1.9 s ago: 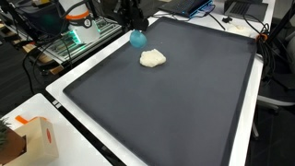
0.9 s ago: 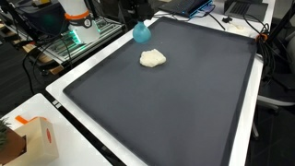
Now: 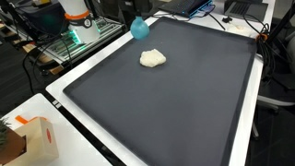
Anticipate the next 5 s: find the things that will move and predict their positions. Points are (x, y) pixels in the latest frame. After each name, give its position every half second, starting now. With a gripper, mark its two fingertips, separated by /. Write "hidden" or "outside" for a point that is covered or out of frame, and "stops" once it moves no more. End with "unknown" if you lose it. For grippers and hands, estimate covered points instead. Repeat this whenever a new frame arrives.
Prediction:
blue scoop with black handle: (140, 26) (146, 26) (152, 25) (152, 30) (153, 36) hidden hidden hidden (153, 53) (153, 53) hidden
gripper: (132, 13)/(138, 6) (137, 17)/(141, 8) (144, 23)/(144, 10) (144, 31)/(144, 18) (146, 41)/(146, 29) (148, 49)/(148, 37) (149, 53)/(149, 42) (150, 57)/(151, 47) (146, 59)/(148, 49) (147, 60)/(148, 50) (149, 62)/(151, 52)

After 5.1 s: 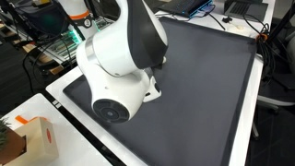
gripper: (149, 63)/(151, 53) (148, 64)/(150, 54) (147, 62)/(148, 51) (147, 60)/(147, 49) (146, 55)/(146, 44) (147, 41)/(147, 28) (150, 27)/(151, 14) (150, 22)/(151, 11) (151, 23)/(153, 15) (152, 25)/(155, 18) (153, 25)/(155, 18)

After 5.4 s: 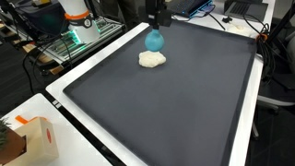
blue scoop with black handle: (155, 37) (157, 49) (149, 58) (135, 61) (133, 66) (133, 70) (133, 71) (135, 68) (139, 61) (146, 55) (153, 48)
gripper: (152, 26)/(156, 20) (156, 33)/(163, 31) (150, 41)/(159, 44) (138, 43)/(147, 49) (137, 51)/(145, 57) (138, 56)/(146, 61) (139, 56)/(145, 60) (140, 54)/(146, 57) (144, 46)/(148, 49) (150, 38)/(153, 40) (154, 33)/(156, 33)

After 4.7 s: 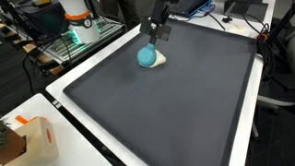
blue scoop with black handle: (148, 53) (155, 47) (160, 43) (163, 41) (164, 40) (163, 39) (162, 38) (158, 34) (157, 34) (157, 37) (158, 38)
gripper: (151, 36)/(154, 38) (156, 32)/(158, 31) (161, 29)/(162, 27) (163, 29)/(163, 25) (162, 32)/(161, 26) (161, 33)/(159, 25) (157, 34)/(155, 26) (152, 32)/(149, 23) (150, 34)/(147, 25) (151, 39)/(148, 29) (150, 40)/(149, 30)

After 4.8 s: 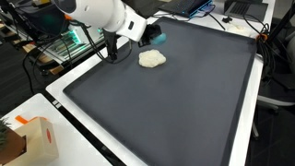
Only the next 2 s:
blue scoop with black handle: (157, 38) (158, 38) (160, 37) (157, 33) (155, 29)
gripper: (151, 40)/(148, 30) (151, 39)/(150, 28) (152, 36)/(154, 25) (149, 27)/(153, 18) (146, 16)/(153, 9)

